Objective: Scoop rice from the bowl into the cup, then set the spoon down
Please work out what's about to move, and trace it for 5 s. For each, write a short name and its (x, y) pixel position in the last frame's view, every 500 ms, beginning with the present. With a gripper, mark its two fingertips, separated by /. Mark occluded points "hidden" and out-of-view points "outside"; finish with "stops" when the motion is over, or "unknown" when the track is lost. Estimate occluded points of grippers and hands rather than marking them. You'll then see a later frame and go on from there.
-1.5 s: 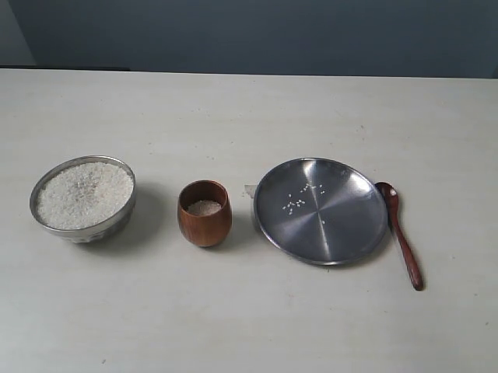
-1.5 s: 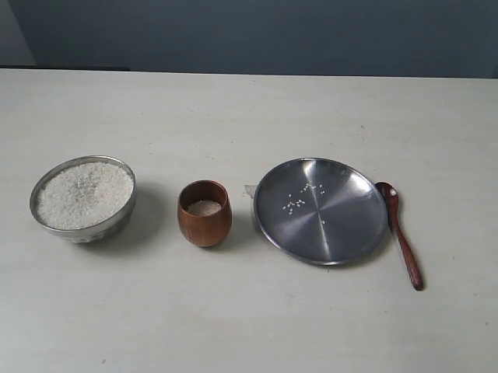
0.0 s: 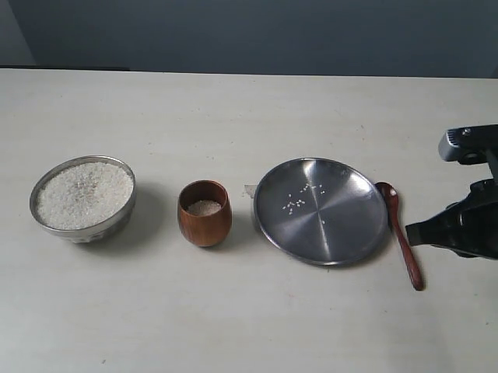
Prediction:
dark red wooden spoon: (400, 234) (400, 234) (400, 234) (400, 234) (402, 234) (406, 233) (412, 204) (372, 138) (299, 104) (233, 106) (188, 127)
black robot gripper: (451, 237)/(482, 237) (436, 250)/(467, 250) (418, 264)/(446, 262) (407, 271)/(423, 267) (410, 270)/(422, 266) (415, 268)/(426, 265) (419, 242)/(430, 239) (387, 178)/(398, 173) (329, 144)/(339, 136) (271, 137)/(280, 128) (222, 150)/(228, 141)

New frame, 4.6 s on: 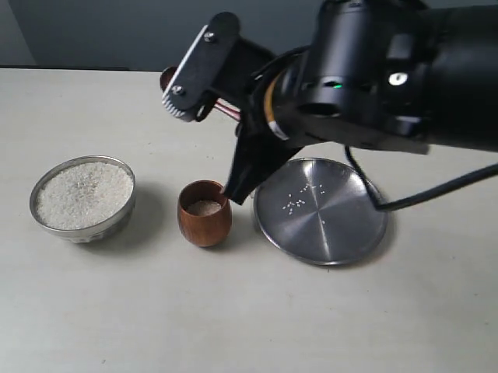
dark red wooden spoon: (219, 106) (181, 132) (142, 157) (118, 172) hidden hidden hidden (117, 194) (126, 155) (152, 134) (215, 154)
black robot gripper: (259, 136)/(268, 127) (212, 154)/(218, 144) (165, 171)/(169, 161) (136, 185)/(139, 175) (134, 195)/(137, 185) (132, 204)/(135, 194) (134, 222)/(139, 214) (133, 214)/(141, 206) (148, 180)/(155, 173) (177, 160)/(184, 152) (241, 180)/(248, 171)

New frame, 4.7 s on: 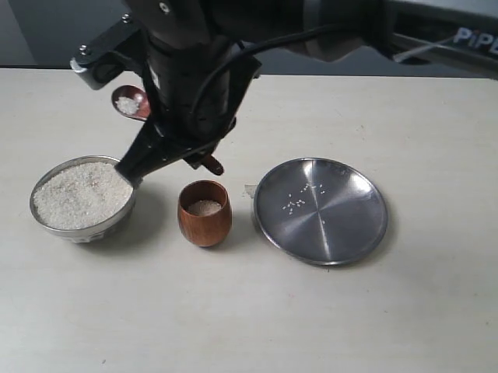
dark red wooden spoon: (166, 131) (247, 169) (252, 187) (252, 188) hidden hidden hidden hidden (297, 156) (317, 194) (310, 210)
black robot gripper: (191, 156)/(198, 148) (274, 195)/(281, 186) (280, 204)/(286, 195) (281, 204)/(286, 194) (279, 206)/(284, 197) (278, 209)/(281, 200) (287, 197)/(292, 189) (299, 182)/(307, 174) (313, 186)/(322, 181) (325, 225)/(335, 221) (320, 242)/(331, 237)

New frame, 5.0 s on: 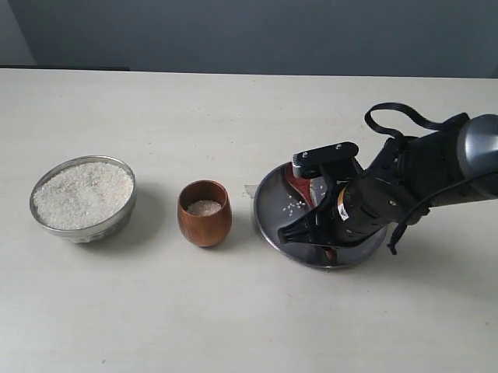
black robot gripper: (320, 242)/(331, 237) (371, 204)/(392, 201) (422, 167)/(453, 164) outside outside outside outside outside outside outside outside

